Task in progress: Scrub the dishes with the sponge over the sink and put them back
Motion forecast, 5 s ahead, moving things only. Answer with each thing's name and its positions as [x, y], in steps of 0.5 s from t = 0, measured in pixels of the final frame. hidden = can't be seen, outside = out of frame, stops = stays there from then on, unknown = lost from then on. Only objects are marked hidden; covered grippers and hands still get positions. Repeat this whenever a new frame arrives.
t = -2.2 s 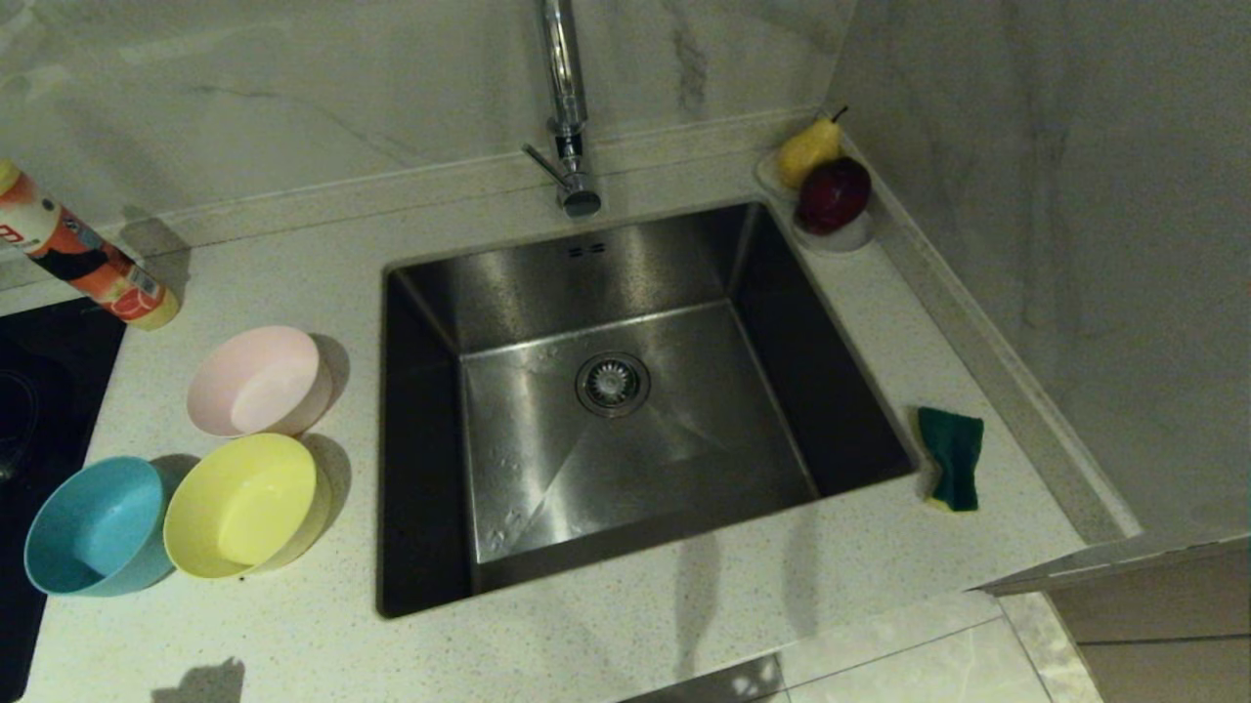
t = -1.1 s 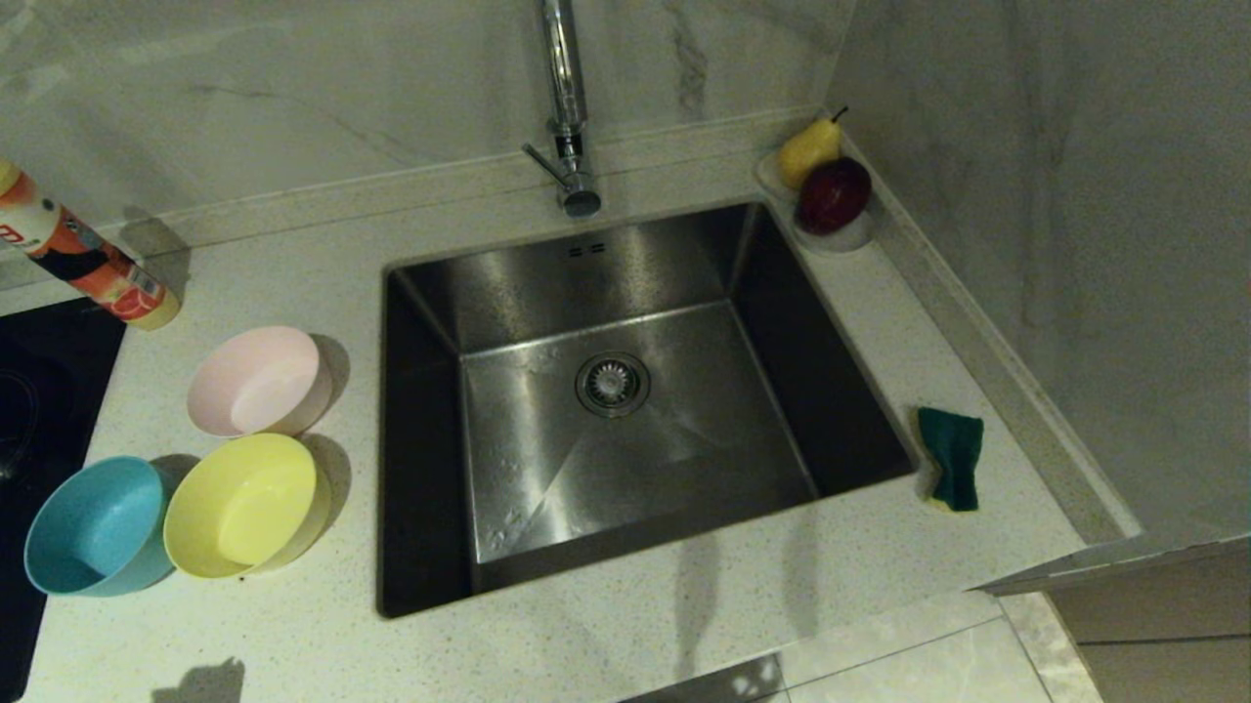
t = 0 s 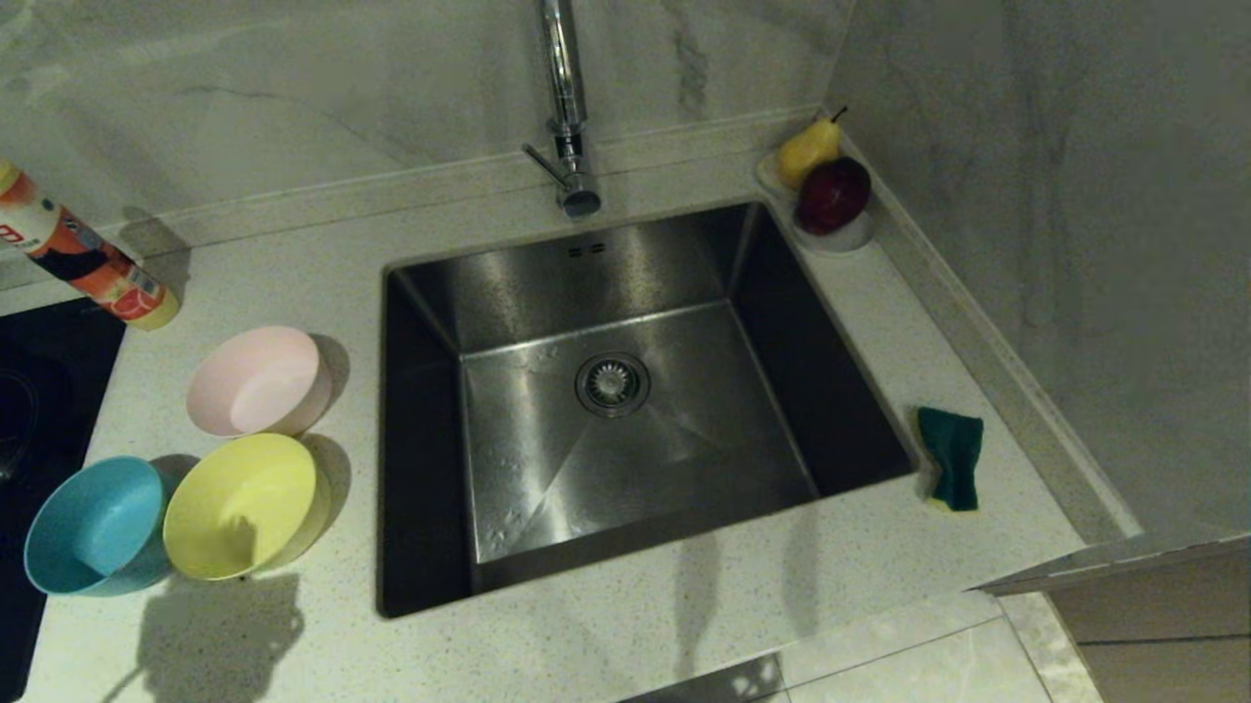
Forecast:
robot's left gripper: outside outside outside [44, 241] [30, 236] [24, 250] [29, 248] [21, 246] [31, 239] [43, 236] [52, 243]

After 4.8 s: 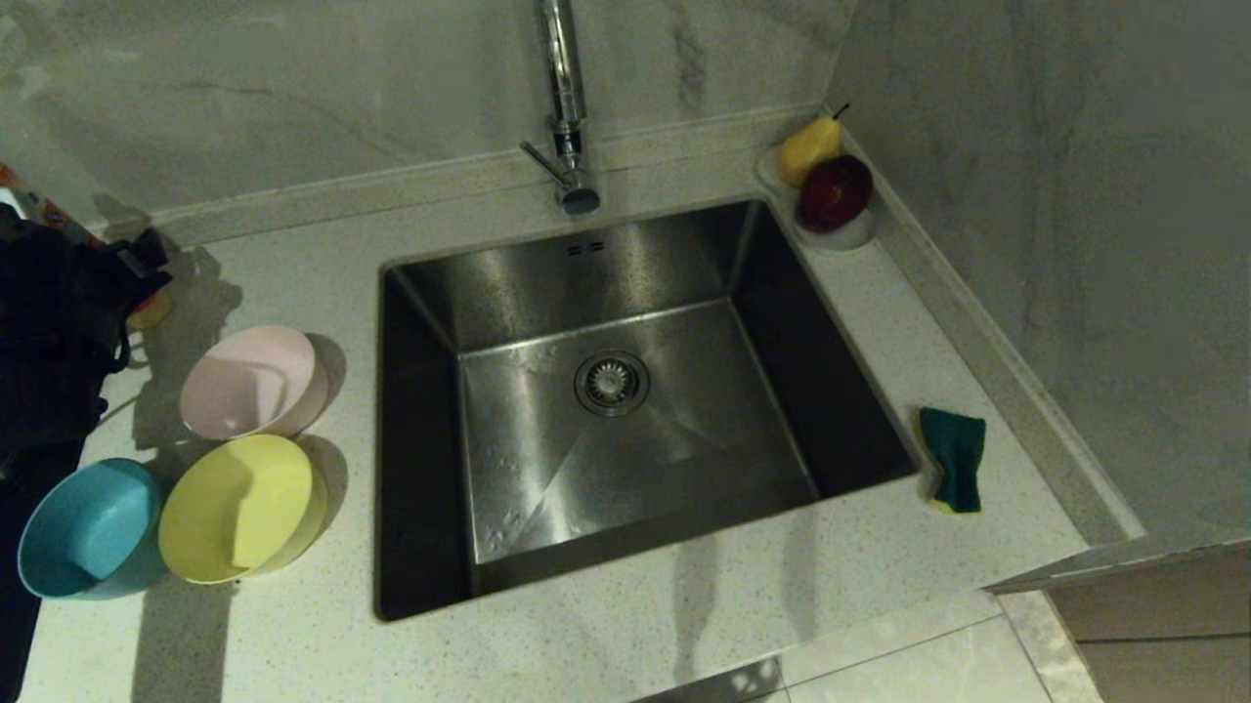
yellow and orange dish soap bottle: [70, 240] [71, 244] [72, 242] [47, 234] [17, 216] [10, 199] [3, 182] hidden hidden [68, 10] [281, 2]
robot's left gripper: [50, 243] [53, 244] [56, 247] [27, 238] outside outside outside outside outside outside outside

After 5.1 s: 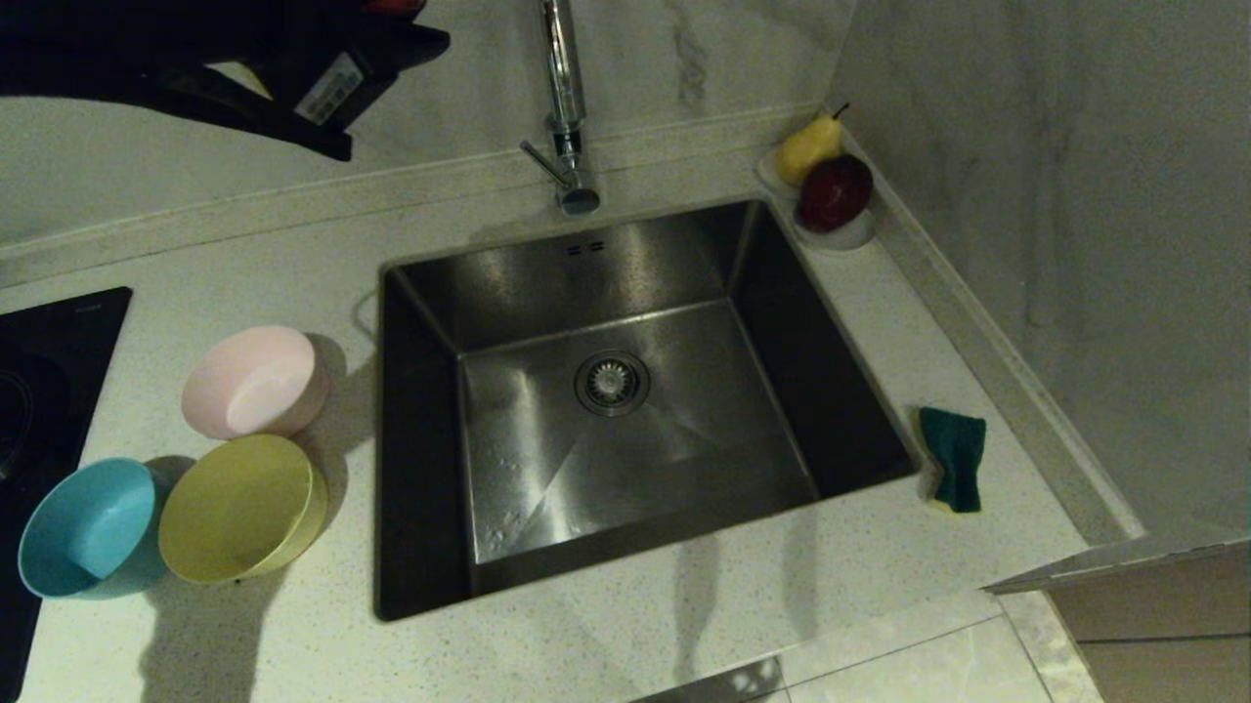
yellow and orange dish soap bottle: [352, 0] [572, 8] [767, 51] [903, 141] [915, 248] [925, 322] [920, 387] [893, 418] [880, 433] [880, 439] [878, 443]
robot's left gripper: outside outside [655, 57] [725, 169] [775, 235] [813, 295] [815, 354] [790, 377] [782, 387] stops

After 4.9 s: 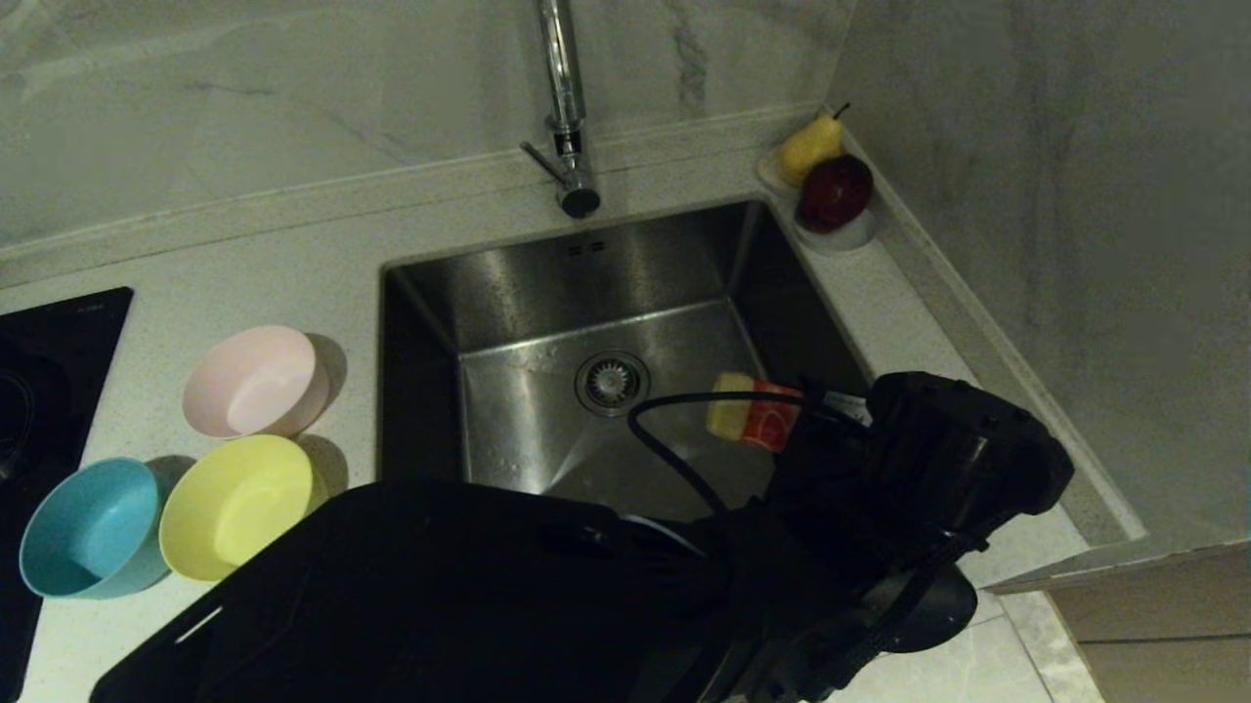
yellow and orange dish soap bottle: [880, 441] [874, 449] [880, 455] [884, 465] [866, 469] [879, 449] [881, 438] [883, 428] [885, 359] [898, 165] hidden
robot's left gripper: [785, 390] [773, 395] [781, 398] [786, 409] [769, 413] [773, 395] [776, 406] [782, 391] [784, 347] [779, 234] [725, 12]

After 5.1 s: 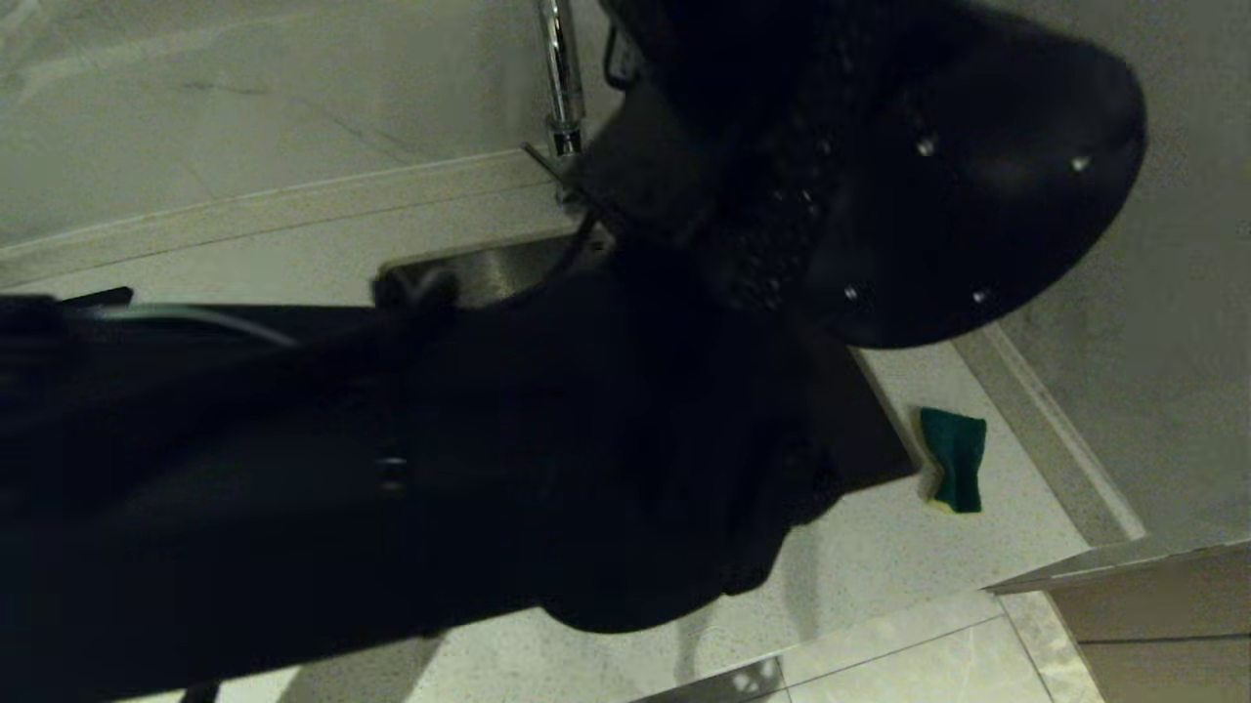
yellow and orange dish soap bottle: hidden hidden hidden hidden hidden hidden [4, 150] [35, 216] [62, 237] [76, 245] [81, 238]
robot's left gripper: outside outside outside outside outside outside outside outside [36, 252] [51, 260] [42, 242]

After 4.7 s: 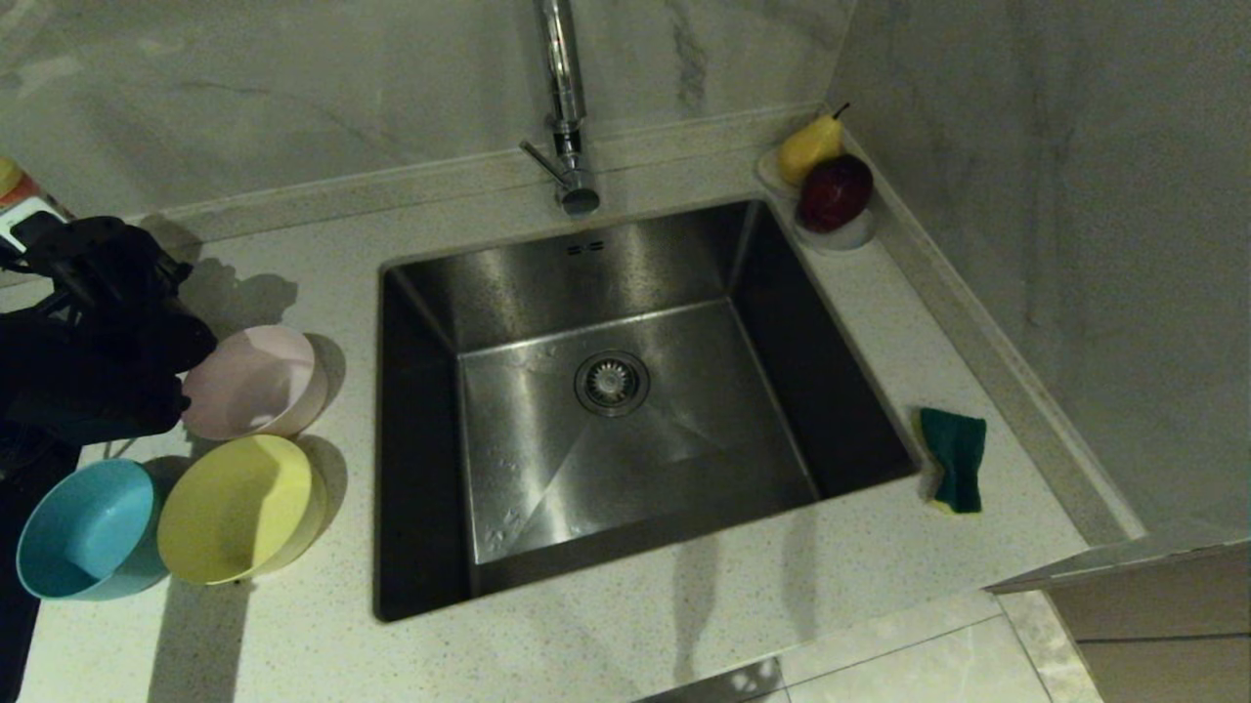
robot's left gripper: [48, 252] [55, 246] [71, 256] [31, 212] outside outside outside outside outside outside outside

